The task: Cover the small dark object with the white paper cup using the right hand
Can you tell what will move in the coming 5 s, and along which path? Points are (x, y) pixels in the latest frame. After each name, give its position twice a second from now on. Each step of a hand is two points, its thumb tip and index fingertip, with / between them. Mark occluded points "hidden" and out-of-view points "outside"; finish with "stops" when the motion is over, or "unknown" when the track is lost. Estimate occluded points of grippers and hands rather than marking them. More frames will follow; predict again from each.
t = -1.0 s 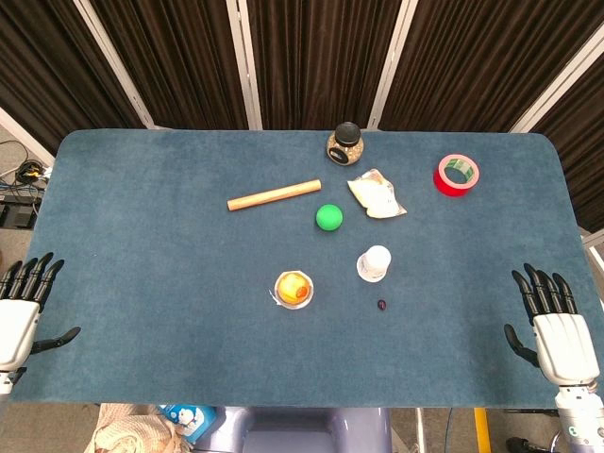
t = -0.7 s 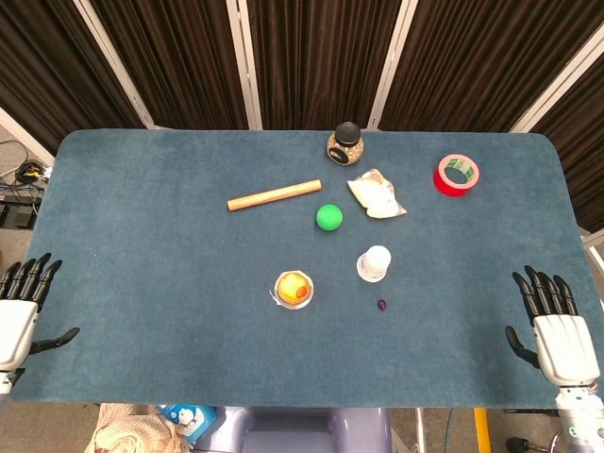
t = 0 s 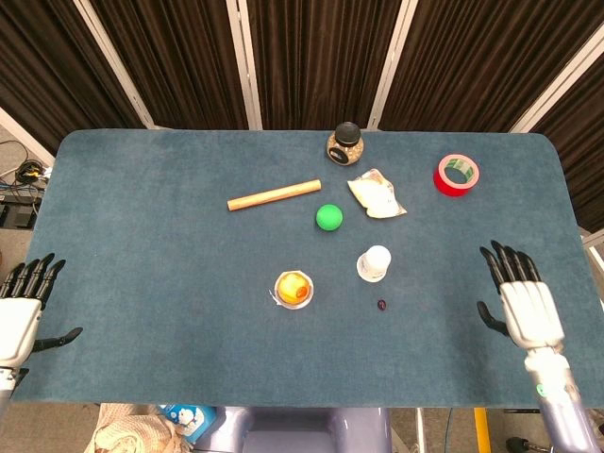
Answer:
white paper cup: (374, 263) (374, 263) (374, 263) (374, 263) (372, 264) (369, 272) (383, 295) (381, 298) (386, 293) stops
right robot hand: (479, 303)/(481, 248) (422, 265)/(419, 214) (394, 277)/(387, 230) (382, 277)/(374, 239) (376, 273)/(371, 244) (374, 281)/(368, 253) (390, 306)/(380, 277) (387, 311)/(376, 279) (404, 311)/(389, 267) (451, 317)/(443, 267) (498, 325)/(499, 272)

